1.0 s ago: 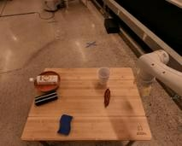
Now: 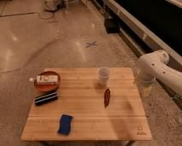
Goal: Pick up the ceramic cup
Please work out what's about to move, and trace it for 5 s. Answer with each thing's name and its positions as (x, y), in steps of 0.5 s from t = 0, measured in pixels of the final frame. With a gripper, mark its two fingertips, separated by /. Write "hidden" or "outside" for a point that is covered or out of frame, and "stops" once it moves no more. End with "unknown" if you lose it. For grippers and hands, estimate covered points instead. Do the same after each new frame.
translucent white cup: (104, 77) (104, 77) (104, 77) (104, 77) (104, 77) (104, 77) (104, 77) (104, 77) (104, 77) (103, 77) (103, 72)
robot's right gripper: (143, 95)/(133, 82) (143, 95)/(133, 82) (143, 95)/(133, 82) (143, 95)/(133, 82) (128, 90)/(118, 78) (120, 85)/(110, 74) (115, 82)/(105, 72) (112, 82)/(102, 72) (107, 81)/(104, 77) (106, 78)/(105, 77) (107, 74)/(106, 73)

